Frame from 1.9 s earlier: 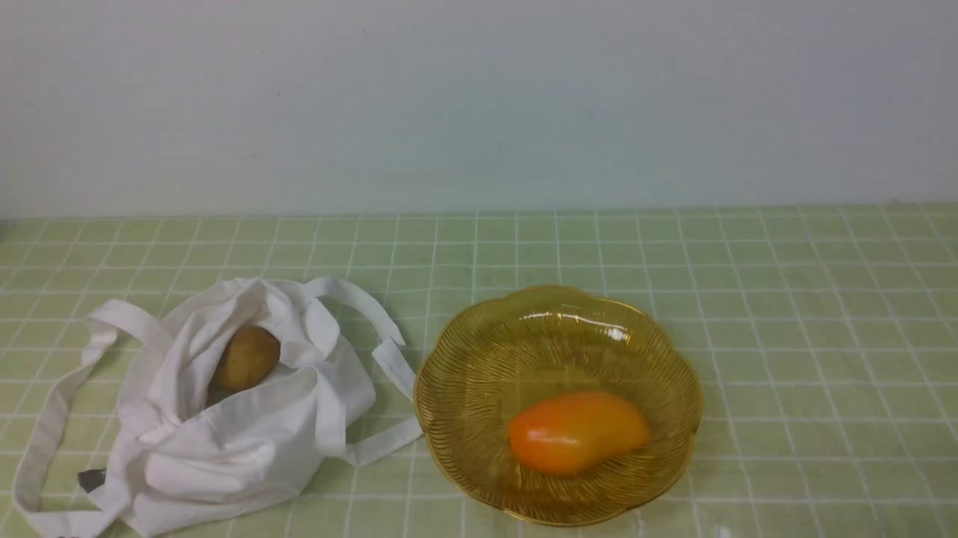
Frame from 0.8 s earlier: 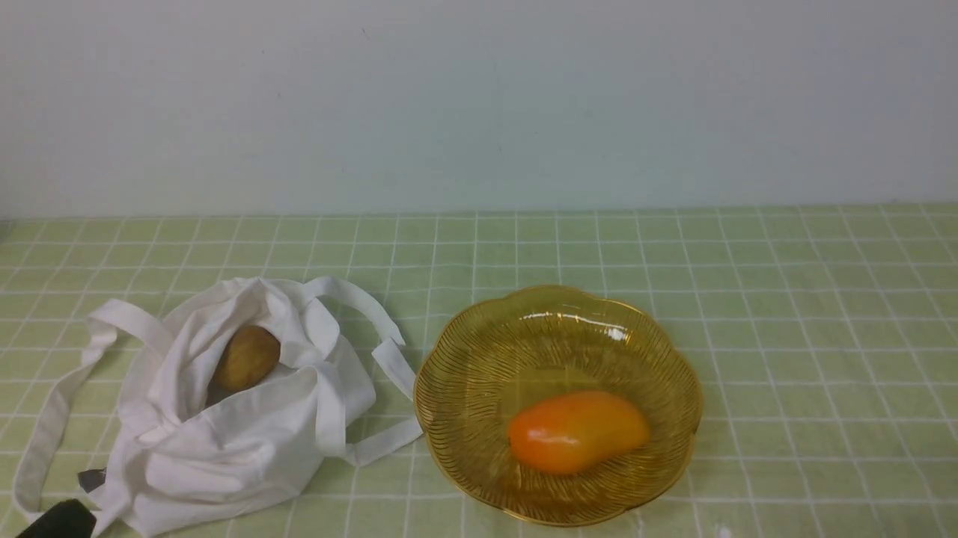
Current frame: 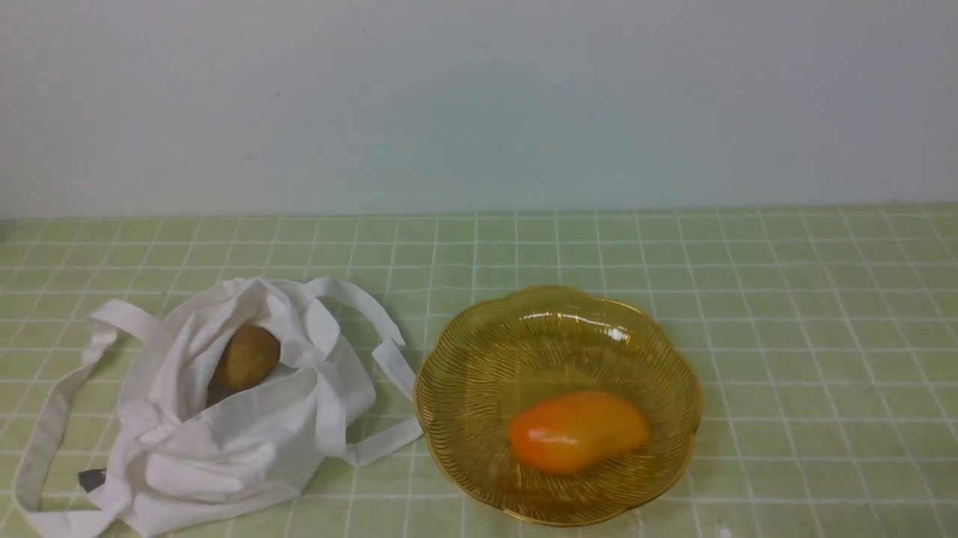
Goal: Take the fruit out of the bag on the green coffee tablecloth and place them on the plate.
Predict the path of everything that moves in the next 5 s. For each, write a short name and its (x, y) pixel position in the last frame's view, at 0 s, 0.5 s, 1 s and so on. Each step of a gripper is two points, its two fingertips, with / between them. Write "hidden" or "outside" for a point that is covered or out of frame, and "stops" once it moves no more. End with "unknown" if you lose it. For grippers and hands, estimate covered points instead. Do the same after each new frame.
brown kiwi: (247, 360) (247, 360) (247, 360) (247, 360) (247, 360) (247, 360) (247, 360) (244, 363) (240, 369) (234, 375) (224, 381)
robot's left gripper: outside (204, 348)/(204, 348) (246, 360)/(246, 360) (213, 346)/(270, 350) (251, 308)/(311, 319) (231, 341)/(285, 356) (224, 340)/(277, 355) (249, 325)/(299, 345) (237, 336)/(283, 358) (228, 345)/(267, 361) (211, 339)/(255, 349)

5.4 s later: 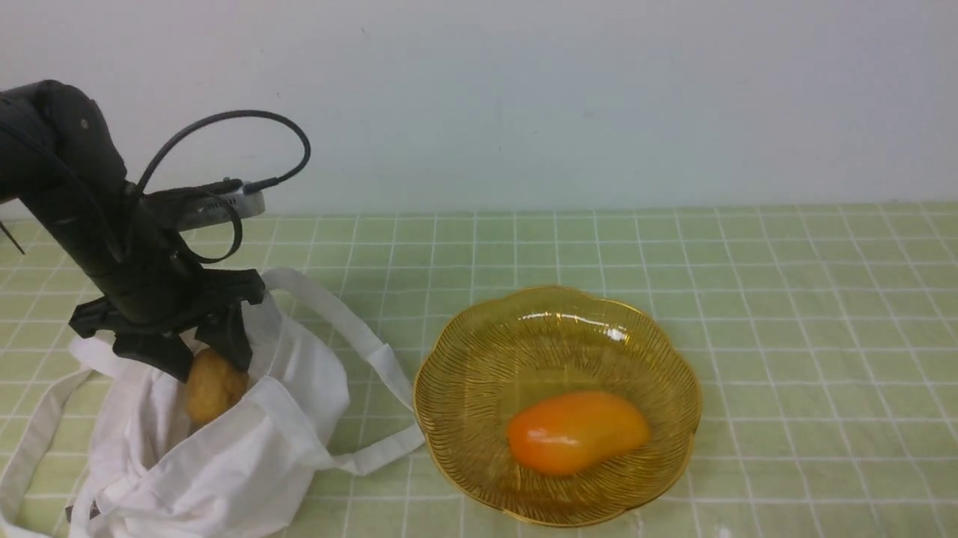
brown kiwi: (216, 386) (235, 393) (253, 358) (270, 323) (336, 305) (527, 347) (586, 346) (590, 344) (575, 354) (574, 362) (573, 363)
white cloth bag: (208, 414) (222, 415) stops
robot's left gripper: (196, 373)/(239, 365) (215, 380)/(257, 374) (208, 397)/(260, 398) (207, 372)/(247, 373) (314, 292)/(352, 295) (522, 337)/(561, 355) (564, 327)/(604, 345) (573, 329)/(612, 343) (553, 341)/(606, 358) (510, 276)/(530, 283) (341, 194)/(341, 194)

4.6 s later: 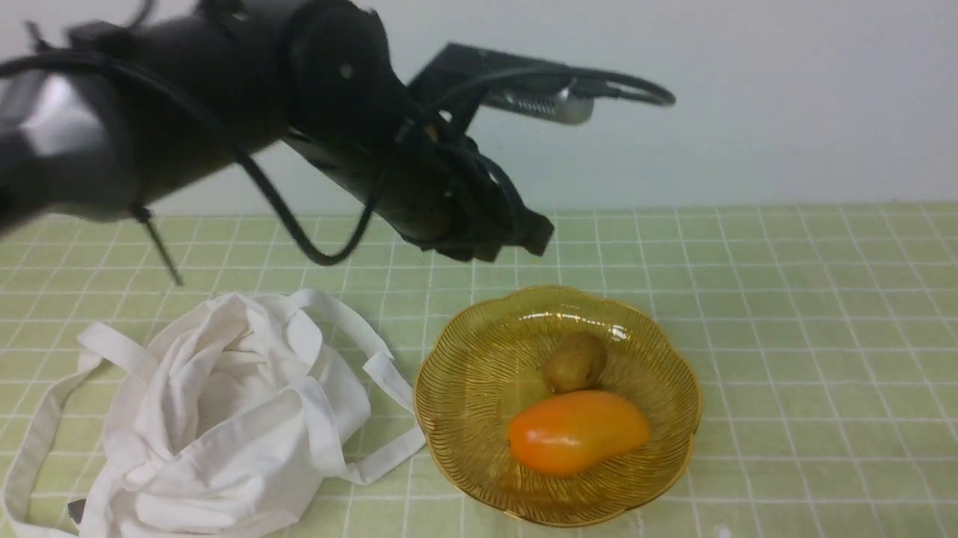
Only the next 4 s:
robot's left gripper: (491, 242)/(496, 244) (311, 207)/(311, 207) (122, 371)/(122, 371) (21, 378)/(21, 378) (25, 520)/(25, 520) outside outside stops

